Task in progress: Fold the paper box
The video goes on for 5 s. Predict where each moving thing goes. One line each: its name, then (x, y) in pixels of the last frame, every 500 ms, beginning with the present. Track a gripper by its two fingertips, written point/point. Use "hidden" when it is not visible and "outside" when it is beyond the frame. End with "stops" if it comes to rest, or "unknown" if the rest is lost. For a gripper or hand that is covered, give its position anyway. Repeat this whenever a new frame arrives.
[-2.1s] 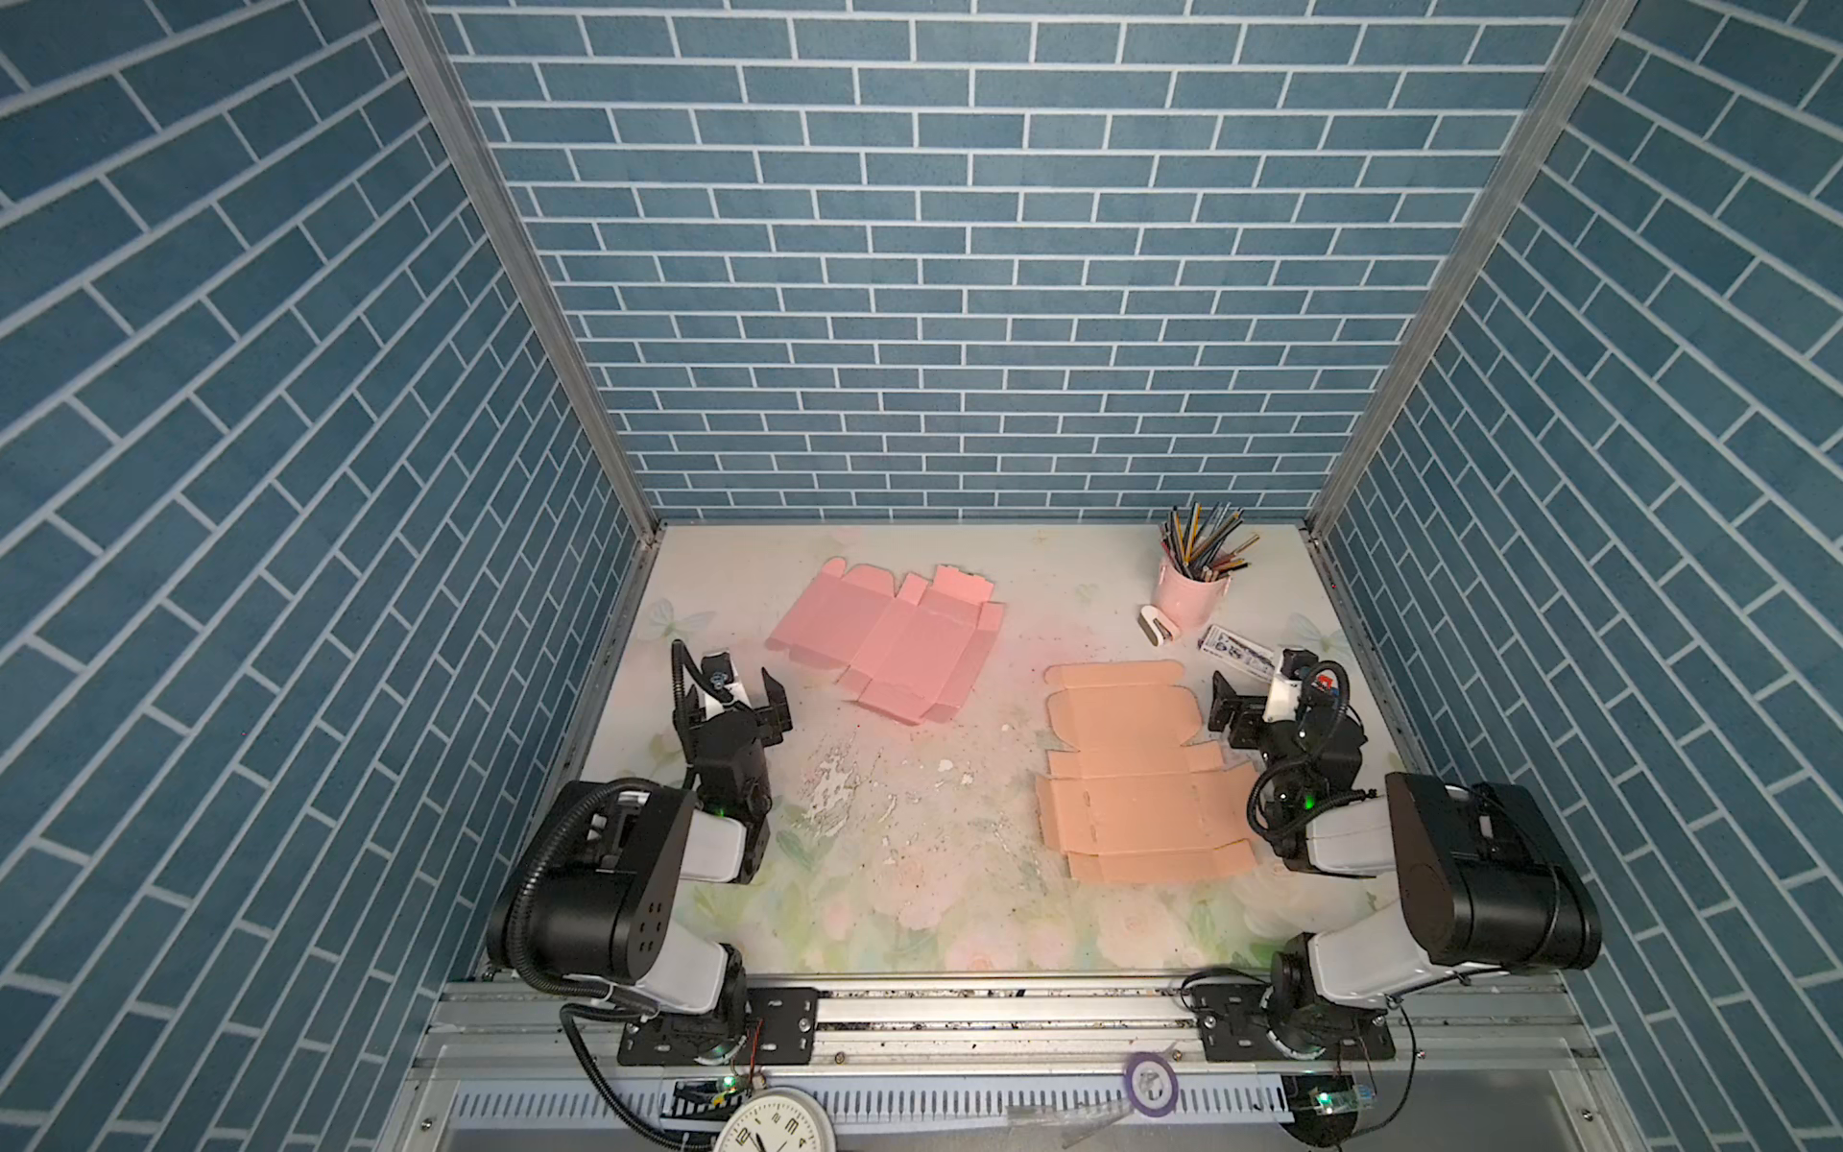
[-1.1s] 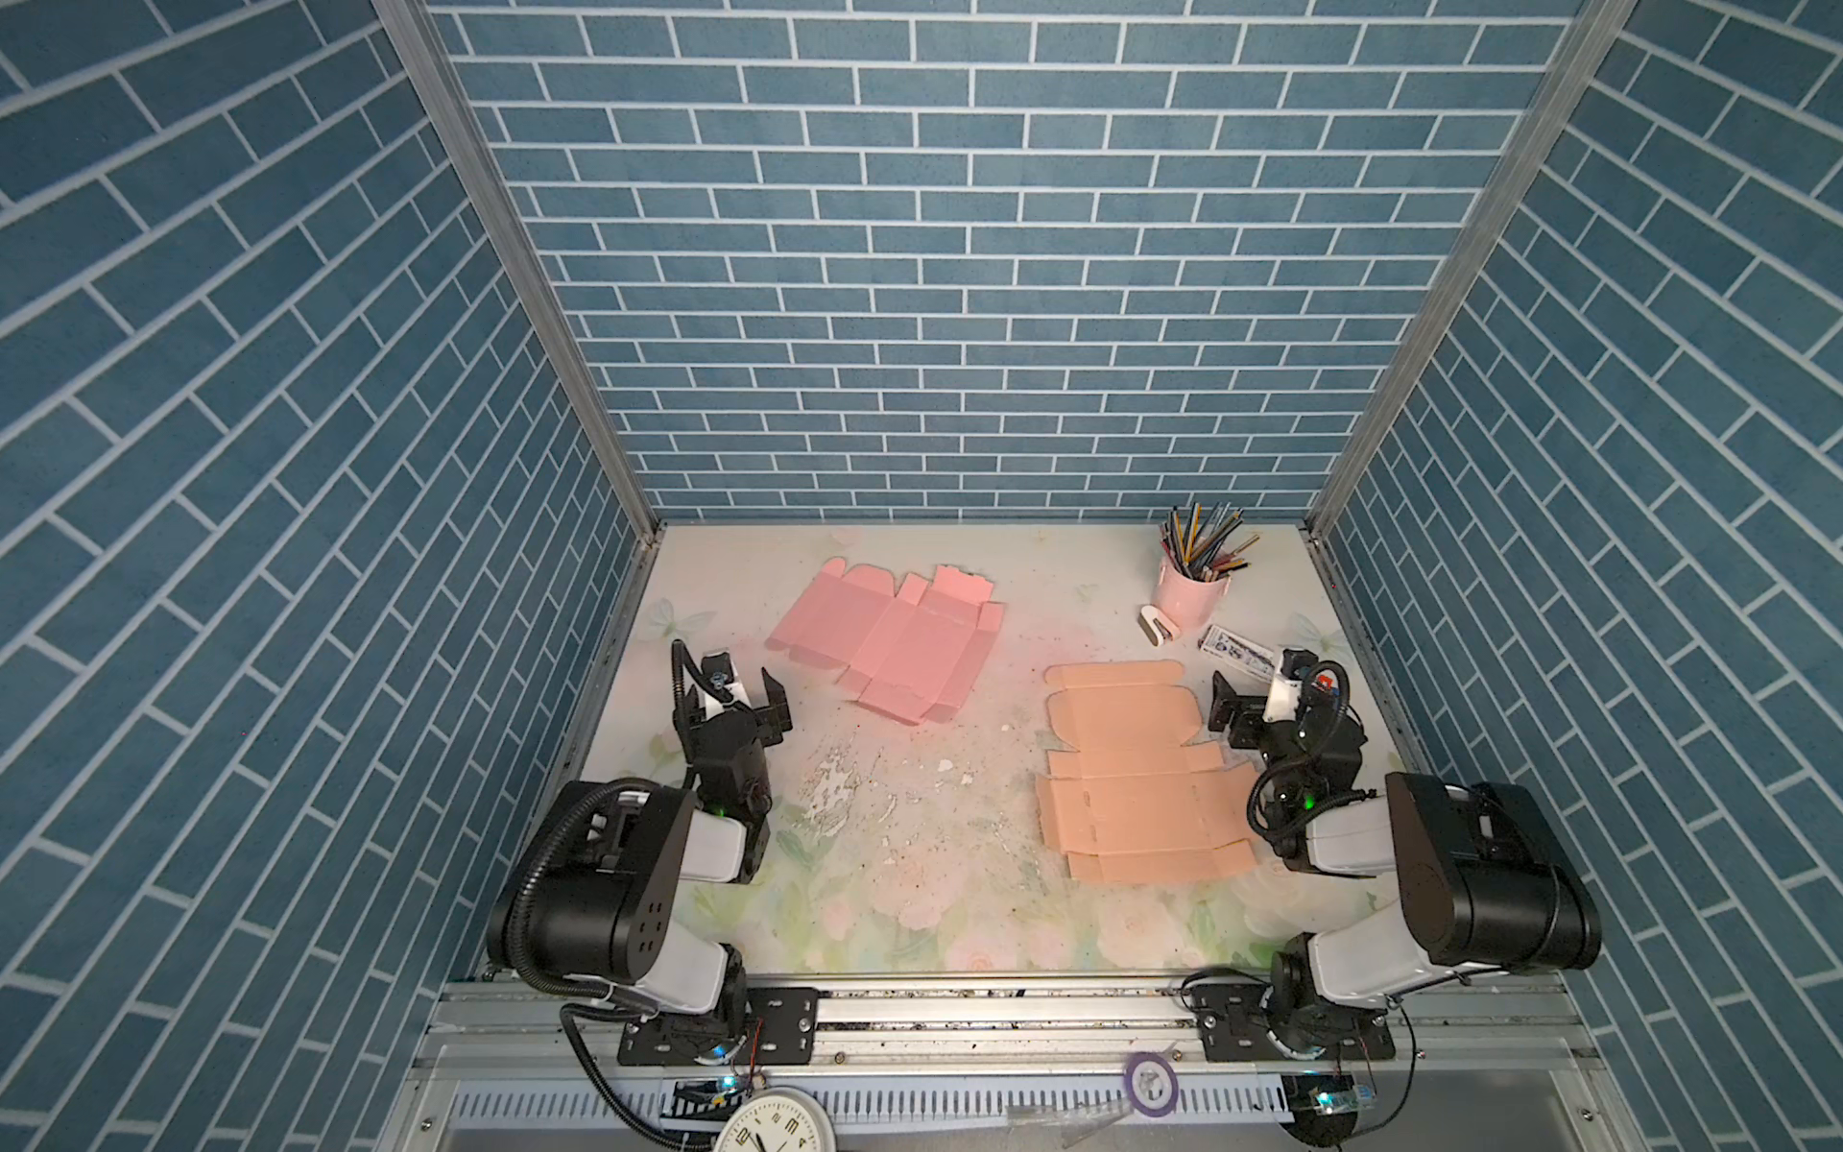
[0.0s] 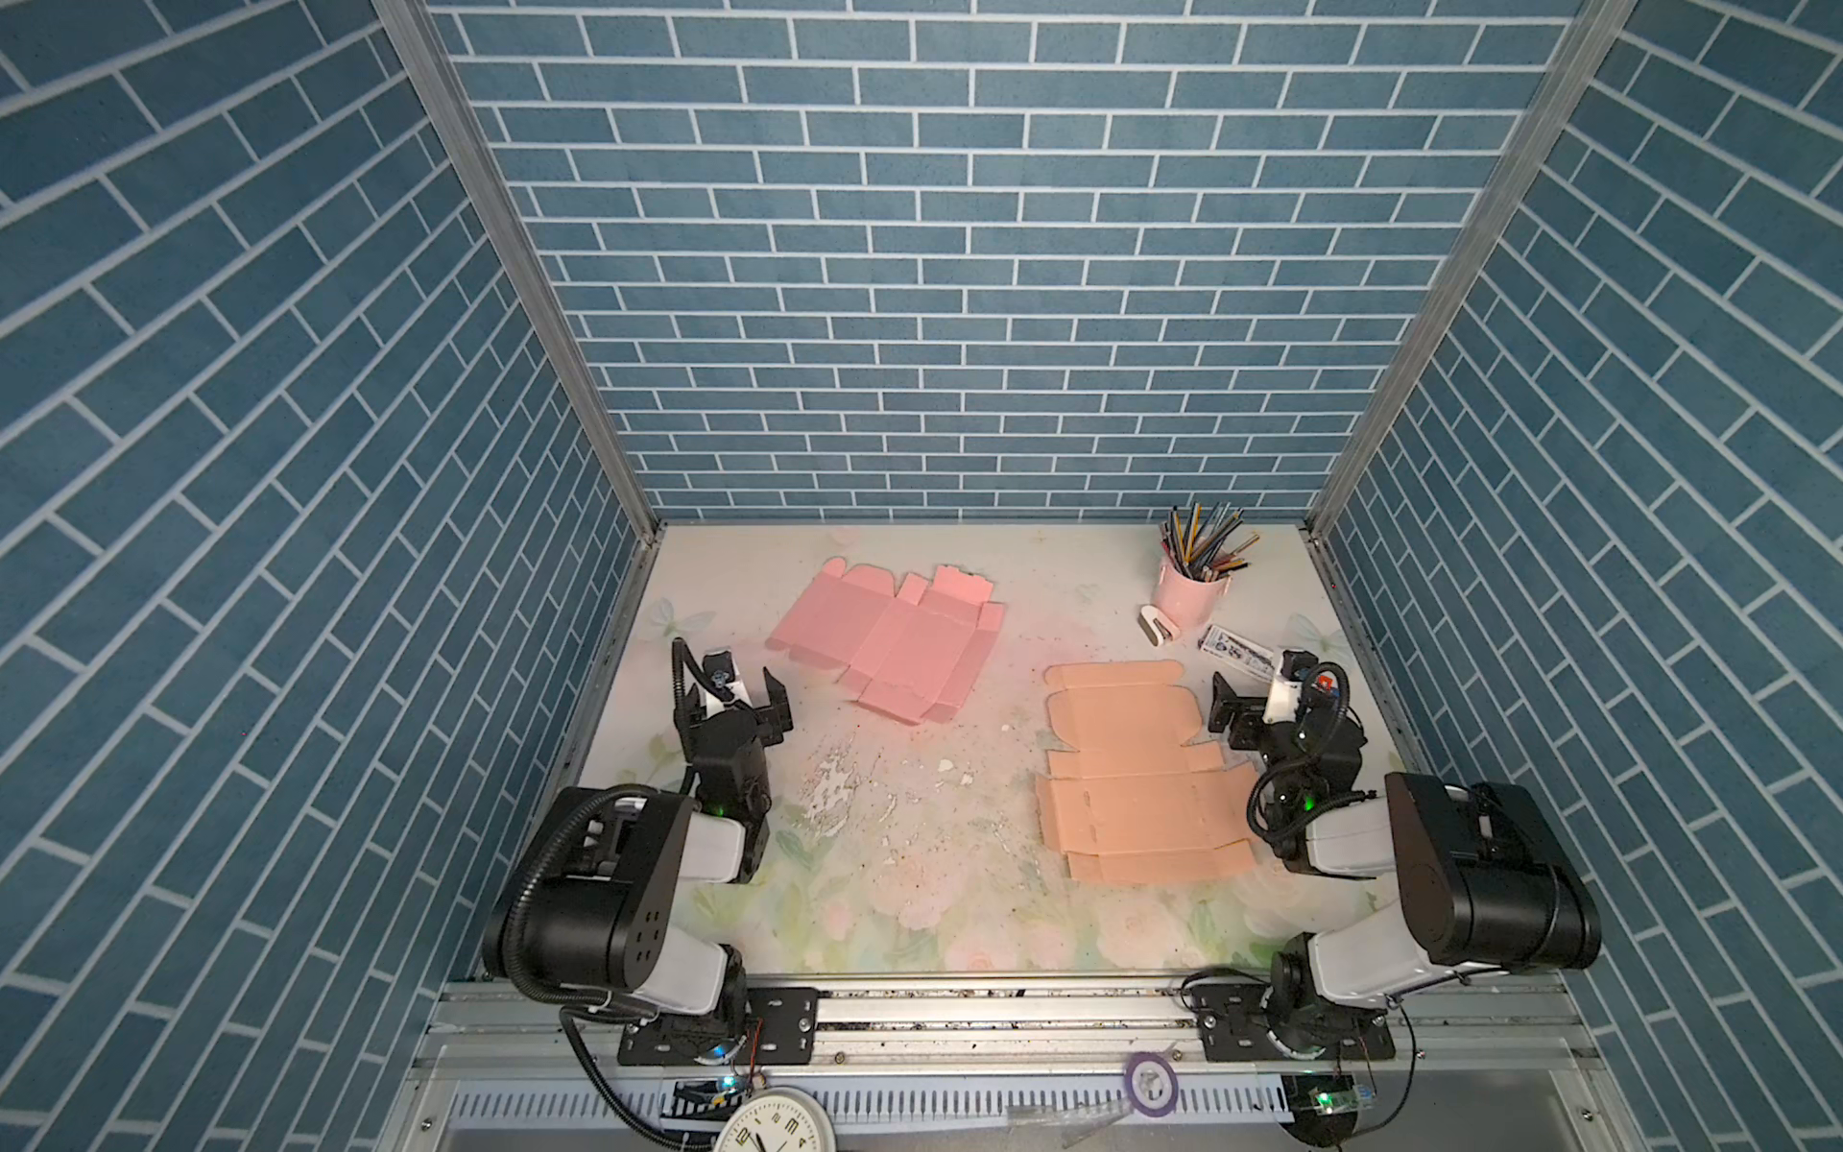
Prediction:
robot's left gripper: (699, 685)/(763, 672) (718, 643)/(784, 629) (788, 647)/(848, 631) (847, 664)/(903, 654) (831, 667)/(883, 654) (839, 663)/(888, 649) (848, 654)/(895, 643) stops
robot's right gripper: (1219, 676)/(1288, 679) (1233, 666)/(1305, 674) (1228, 665)/(1296, 687) (1120, 686)/(1183, 696) (1032, 679)/(1089, 682) (994, 663)/(1031, 667) (982, 665)/(1010, 671) (972, 650)/(994, 658) (972, 651)/(988, 660) (968, 645)/(979, 652) (971, 649)/(972, 650)

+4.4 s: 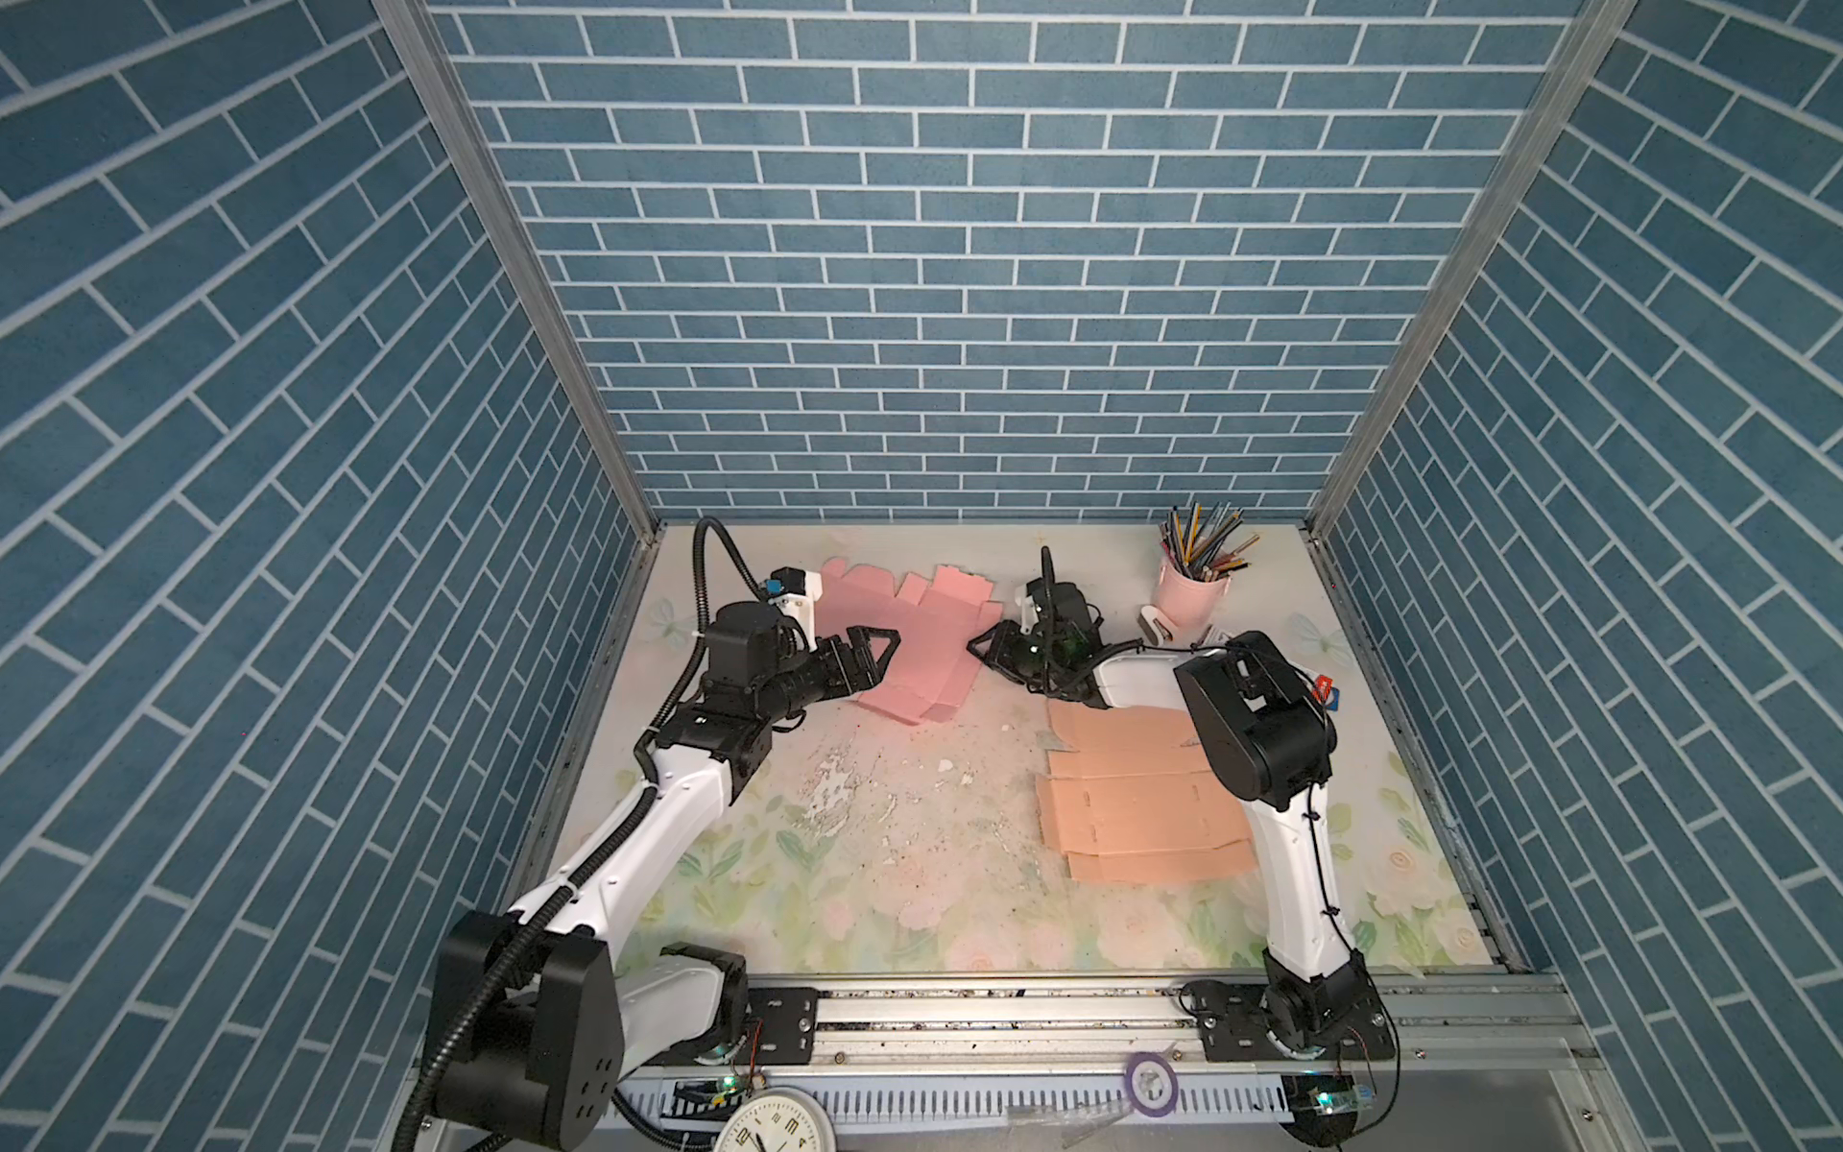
pink paper box: (893, 636) (890, 636) (890, 668) (896, 749) (901, 756) (901, 757) (899, 757) (899, 754) (901, 752) (904, 761) (909, 787)
robot's left gripper: (851, 647)/(897, 636) (853, 646)/(897, 636) (846, 648)/(890, 636) (837, 665)/(884, 653) (835, 688)/(883, 675) (838, 690)/(885, 676) (840, 689)/(886, 675) (842, 688)/(888, 674) (841, 689)/(887, 674) (861, 664)/(870, 662) (892, 664)/(893, 664)
robot's right gripper: (968, 645)/(981, 653) (972, 649)/(974, 651) (977, 666)/(977, 666) (985, 715)/(986, 715) (981, 728)/(1003, 730) (986, 755)/(1005, 758) (989, 756)/(995, 757) (984, 731)/(990, 732) (985, 735)/(986, 735) (989, 722)/(989, 722) (988, 737)/(988, 737)

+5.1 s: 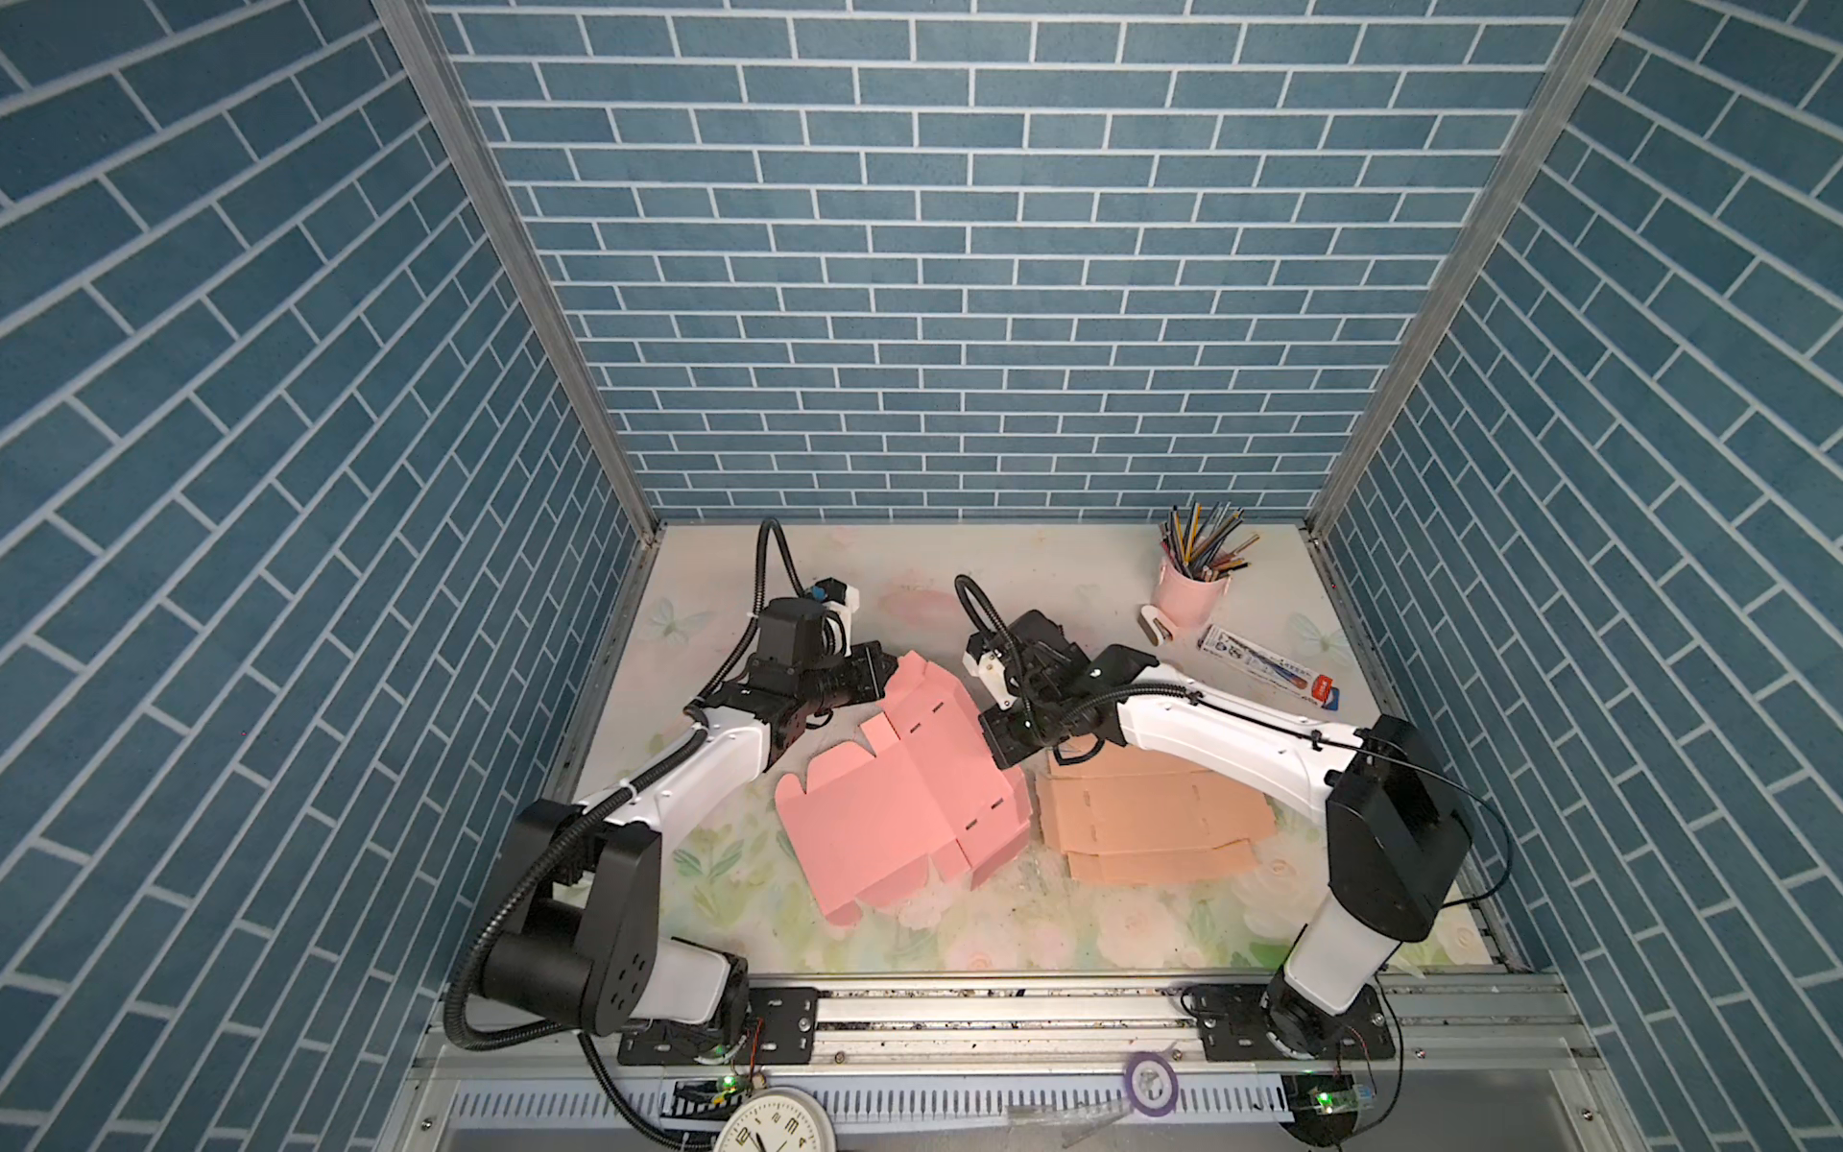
pink paper box: (910, 792) (910, 804) (916, 801) (918, 801) (919, 801) (921, 801) (923, 801) (925, 802) (928, 813) (932, 829) (943, 829)
robot's left gripper: (895, 662)/(896, 662) (926, 656)/(927, 655) (936, 666)/(937, 666) (931, 689)/(932, 689) (880, 696)/(896, 692) (860, 727)/(898, 719) (880, 732)/(909, 727) (893, 736)/(912, 733) (896, 748)/(914, 745) (855, 676)/(872, 671) (860, 681)/(877, 676)

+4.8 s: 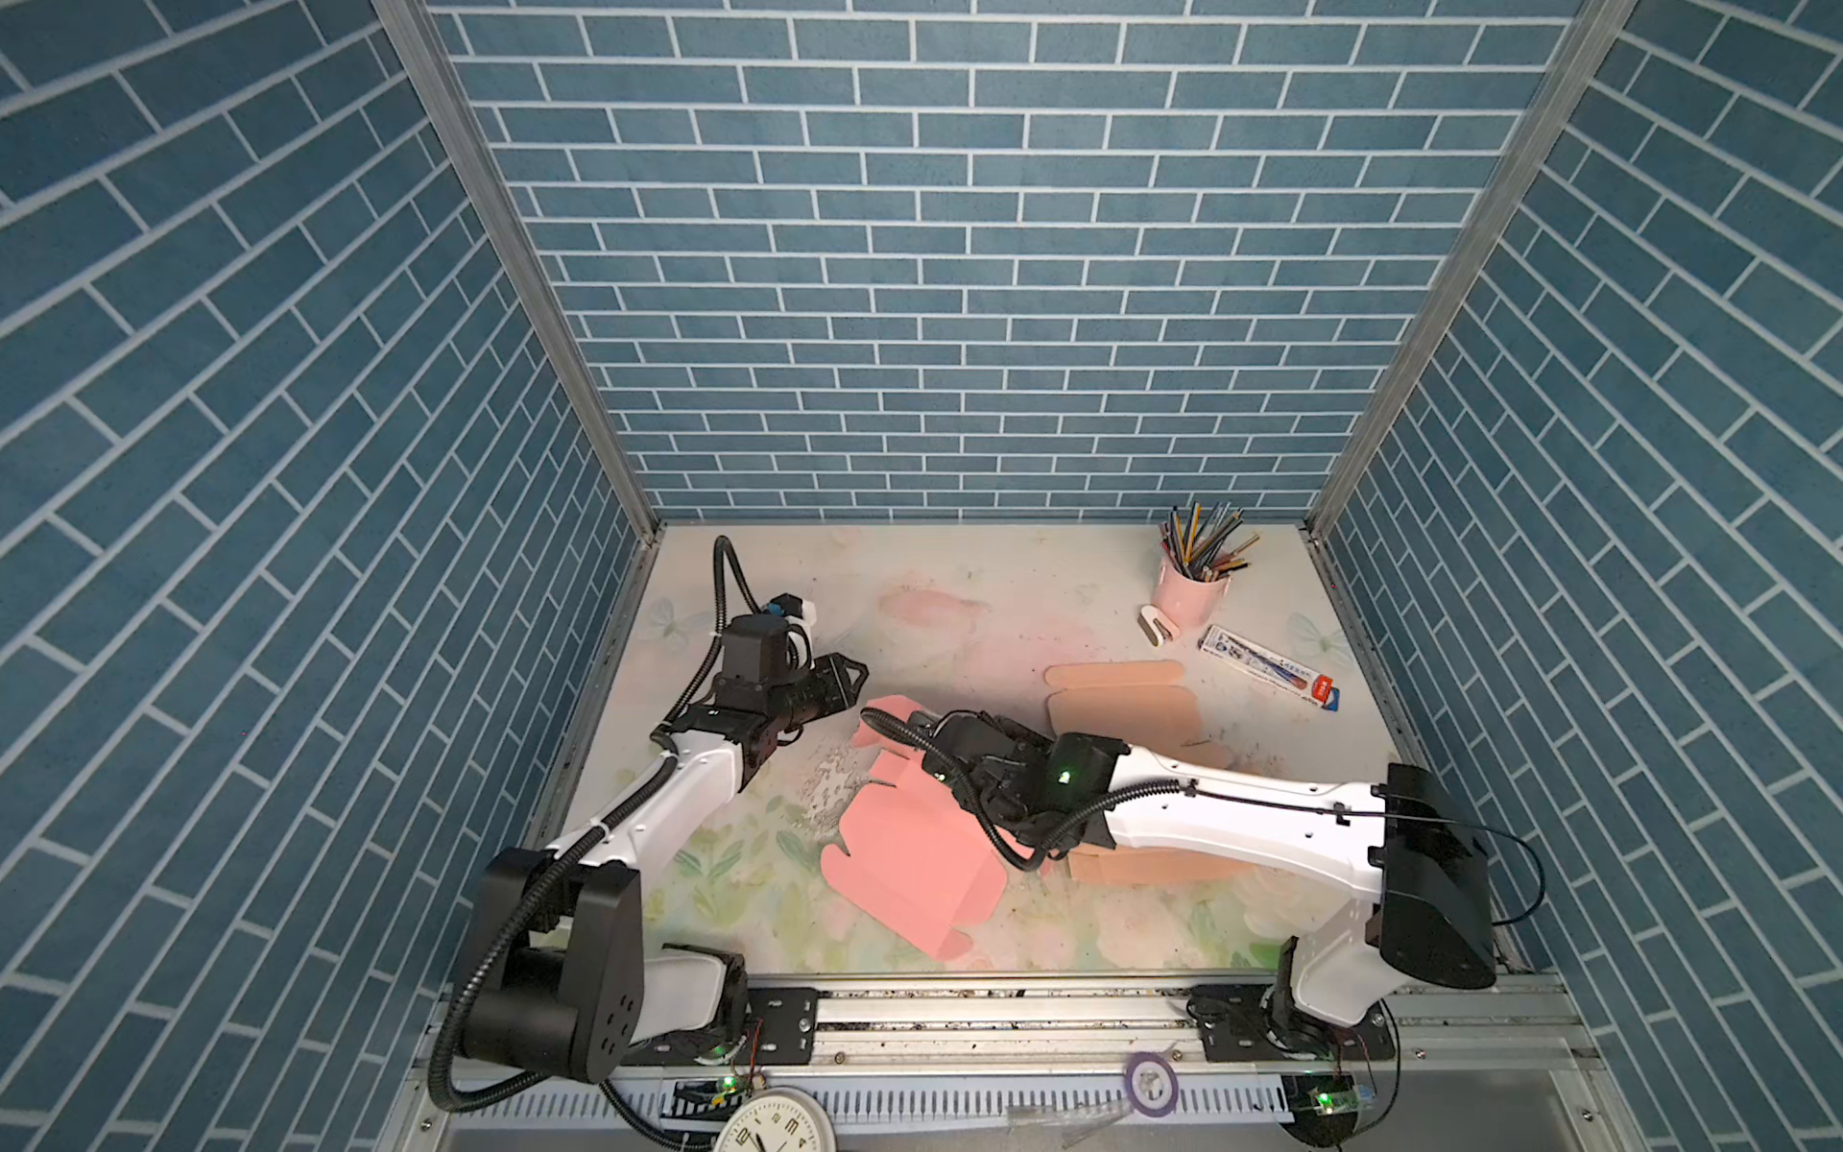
robot's left gripper: (850, 675)/(867, 670) (873, 715)/(890, 710) (871, 741)/(889, 737) (864, 761)/(882, 757) (859, 784)/(882, 780) (865, 798)/(893, 796) (864, 790)/(894, 793) (876, 784)/(907, 791) (882, 780)/(904, 787) stops
robot's right gripper: (990, 748)/(990, 747) (997, 752)/(997, 751) (977, 744)/(977, 744) (962, 742)/(962, 741) (962, 751)/(962, 750) (962, 757)/(962, 756) (961, 763)/(961, 763) (960, 773)/(960, 772) stops

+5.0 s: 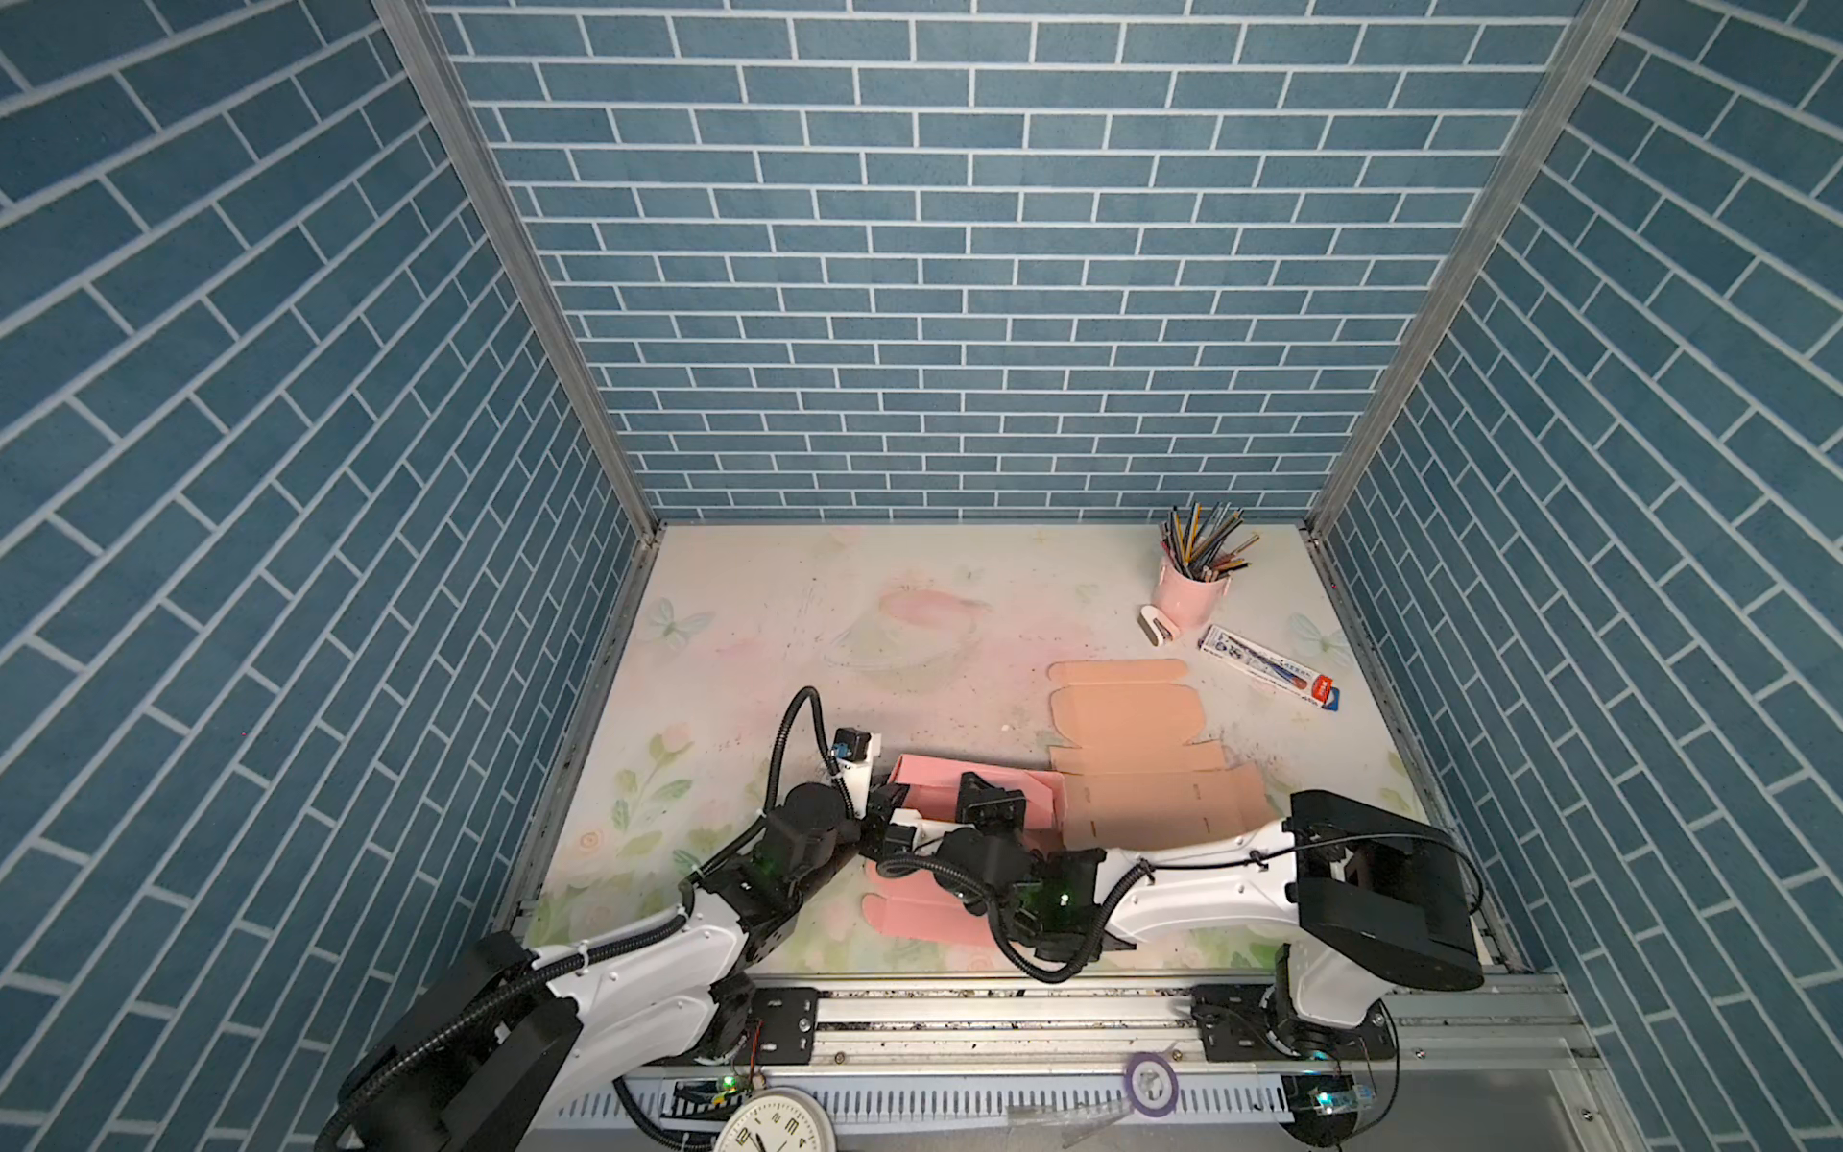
robot's left gripper: (893, 779)/(908, 785) (893, 774)/(902, 777) (885, 769)/(892, 772) (877, 767)/(884, 769) stops
robot's right gripper: (966, 778)/(966, 778) (960, 800)/(964, 782) (949, 772)/(972, 739) (943, 705)/(969, 689) (923, 723)/(939, 713) (915, 741)/(926, 733) (915, 751)/(924, 744) stops

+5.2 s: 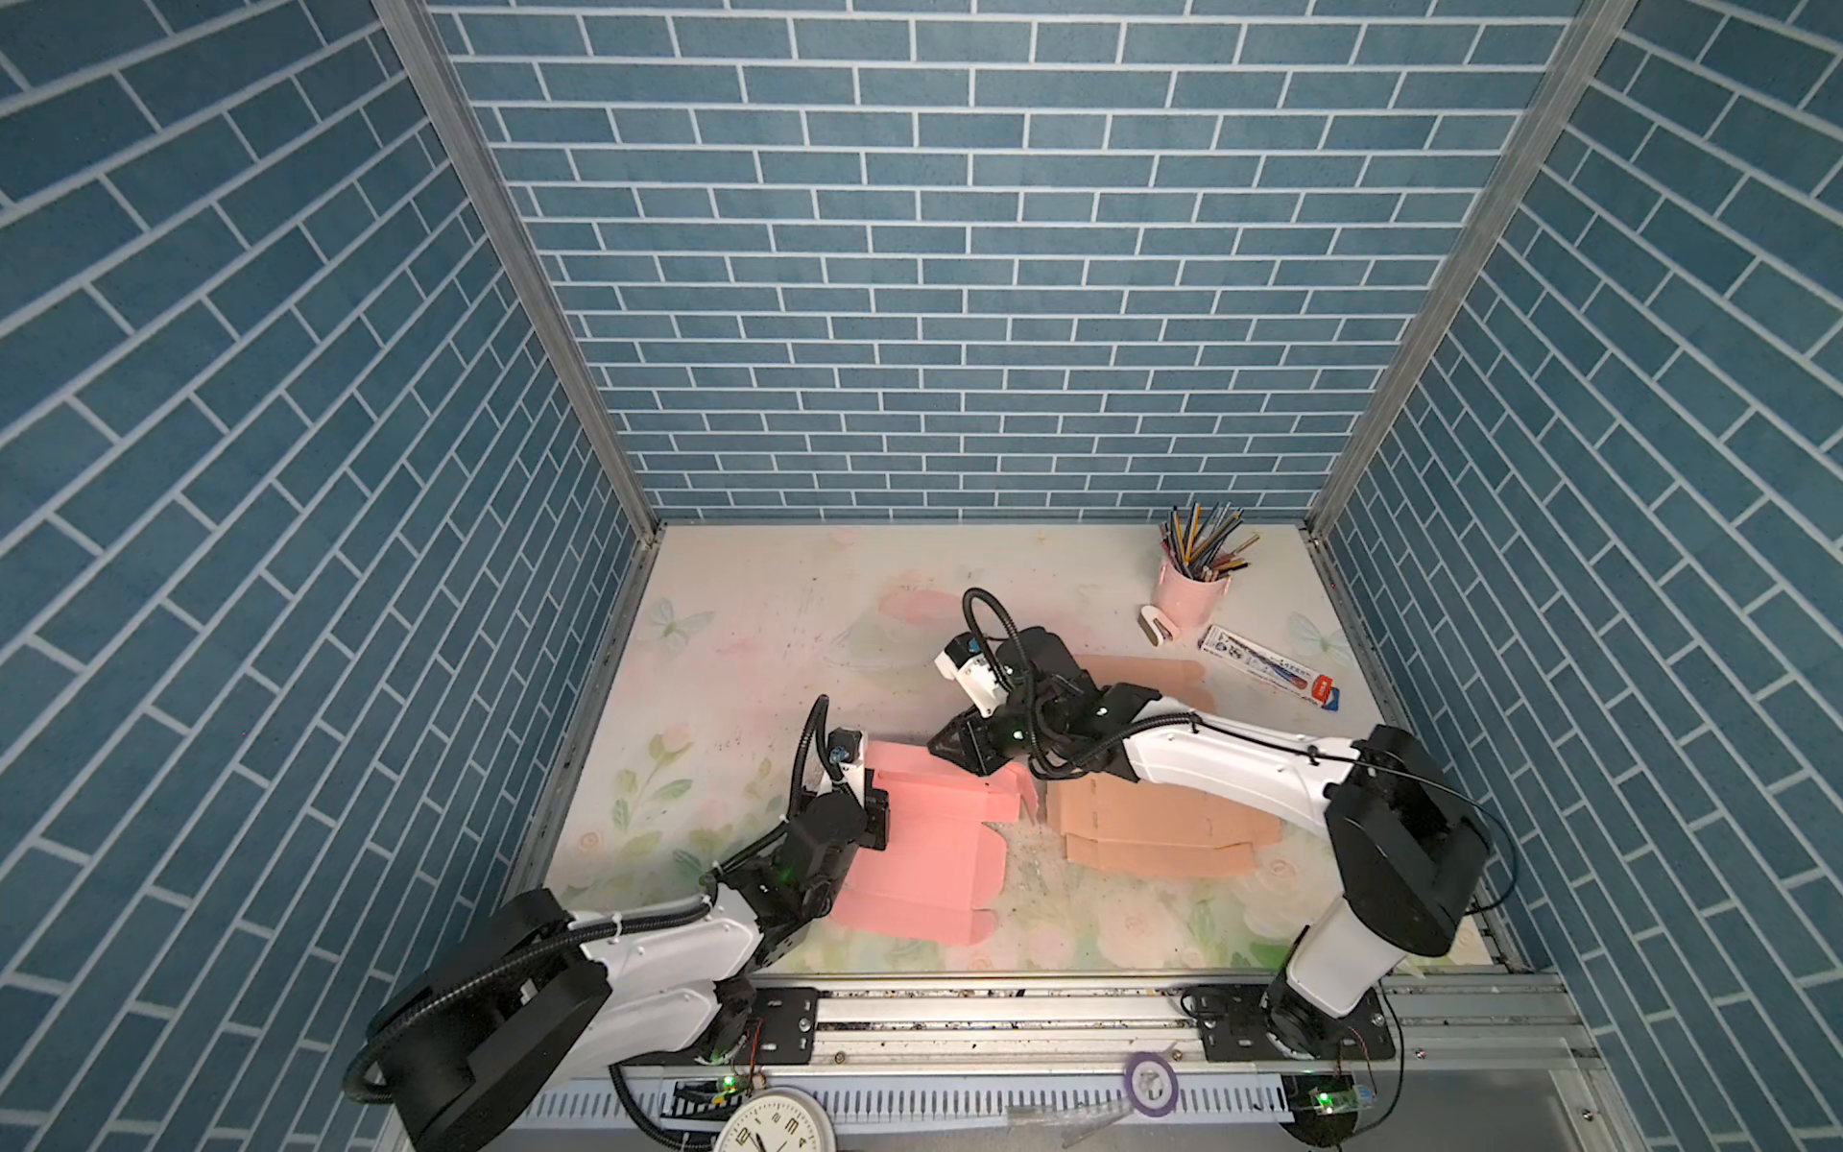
pink paper box: (933, 838) (945, 772) (933, 760) (924, 763) (922, 761) (908, 748) (902, 735) (907, 726) stops
robot's left gripper: (869, 765)/(872, 766) (874, 706)/(878, 707) (856, 705)/(860, 705) (851, 710)/(854, 709) (849, 710)/(853, 709) (825, 706)/(829, 705) (813, 694)/(816, 694) (826, 684)/(829, 683) stops
robot's right gripper: (930, 746)/(941, 740) (1004, 659)/(1009, 657) (1028, 651)/(1029, 651) (988, 672)/(989, 672) (968, 673)/(969, 673) (975, 664)/(980, 662) (1011, 684)/(1045, 667) (984, 695)/(1008, 670) (972, 689)/(988, 665) (985, 707)/(999, 683) (993, 697)/(1003, 681)

